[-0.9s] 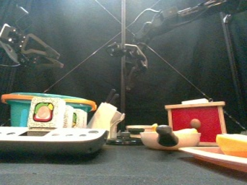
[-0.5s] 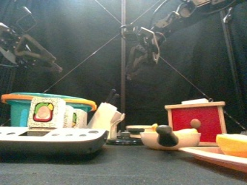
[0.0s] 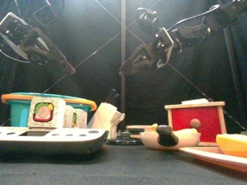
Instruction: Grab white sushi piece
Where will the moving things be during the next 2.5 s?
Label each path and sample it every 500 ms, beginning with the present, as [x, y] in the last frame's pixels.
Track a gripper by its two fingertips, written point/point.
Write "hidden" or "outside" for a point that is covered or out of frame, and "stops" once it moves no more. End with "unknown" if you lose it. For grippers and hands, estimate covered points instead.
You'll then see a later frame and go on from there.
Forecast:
left gripper: [71, 71]/[74, 71] [69, 94]/[74, 94] [67, 110]/[74, 109] [66, 117]/[74, 115] [70, 117]/[77, 115] [72, 119]/[78, 117]
right gripper: [120, 70]/[121, 74] [125, 76]/[126, 79] [127, 79]/[129, 82] [127, 81]/[129, 84] [127, 87]/[129, 89] [127, 89]/[129, 91]

